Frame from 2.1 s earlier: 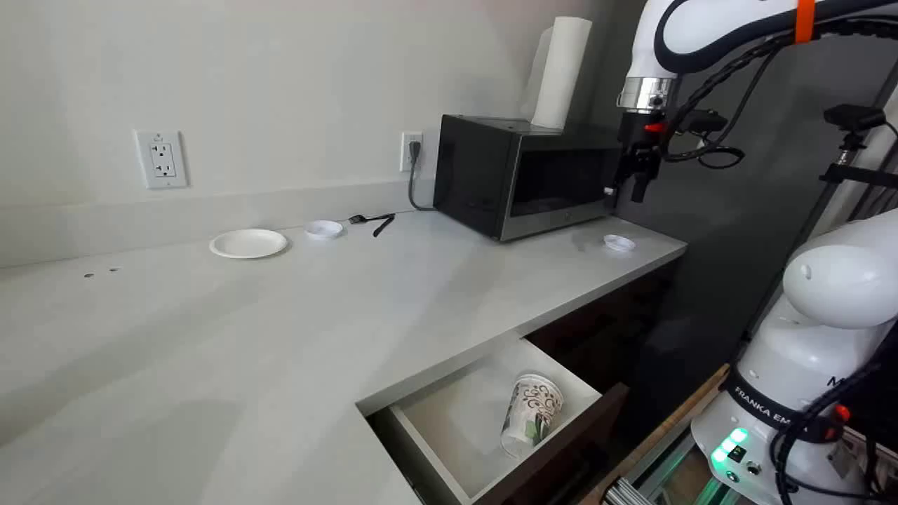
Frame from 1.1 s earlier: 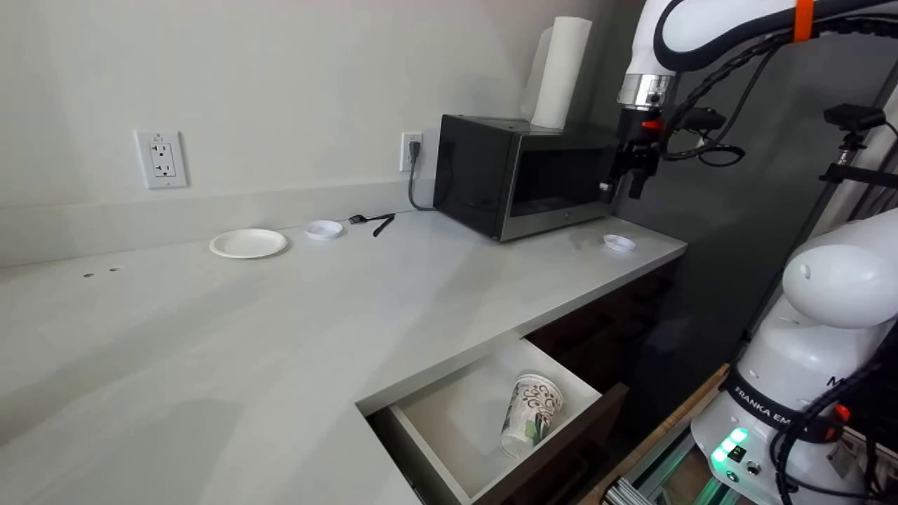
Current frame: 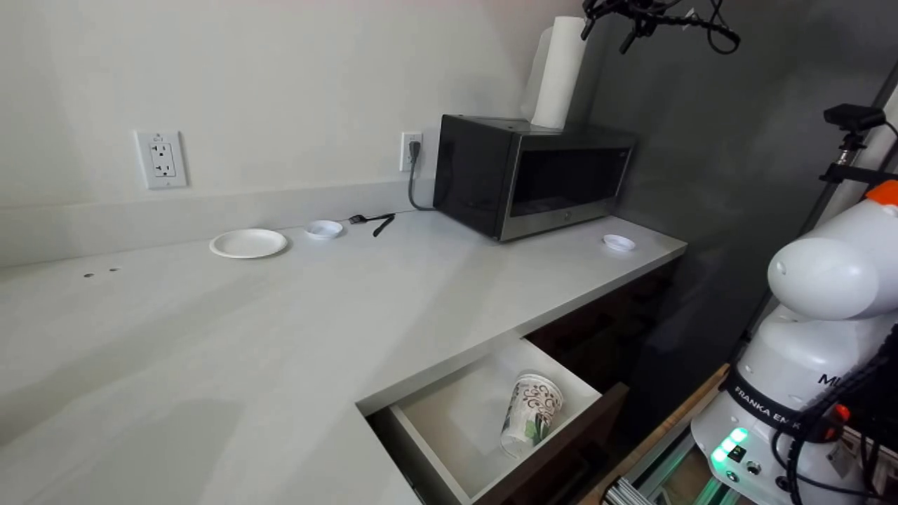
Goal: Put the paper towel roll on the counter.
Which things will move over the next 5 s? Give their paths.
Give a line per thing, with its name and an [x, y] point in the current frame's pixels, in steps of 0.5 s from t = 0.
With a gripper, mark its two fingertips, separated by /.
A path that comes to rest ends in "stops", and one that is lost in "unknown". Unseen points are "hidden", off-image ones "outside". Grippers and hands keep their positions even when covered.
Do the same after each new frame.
gripper: [621, 53]/[585, 40] [620, 52]/[585, 40] [624, 6]/[588, 2] outside outside [616, 21]/[586, 10] [606, 29]/[578, 16] [603, 26]/[576, 11] [596, 30]/[570, 15] [591, 31]/[571, 20] [584, 27]/[578, 23]

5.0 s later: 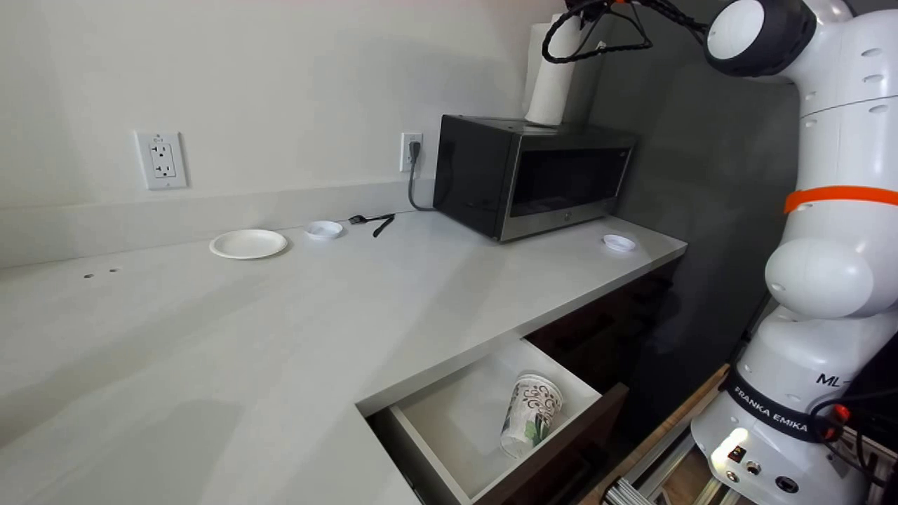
white paper towel roll: [554, 70] [577, 35] [640, 45] [658, 88] [654, 117] [648, 146] [624, 171] [621, 179] [613, 196] [622, 213] [628, 217]
gripper: [584, 27]/[578, 23] outside outside [698, 32]/[692, 32] [694, 89]/[689, 89] [676, 97]/[671, 97] [649, 120]/[645, 120] [646, 127]/[642, 127] [636, 147]/[633, 146] [645, 153]/[635, 149] [655, 138]/[637, 131]

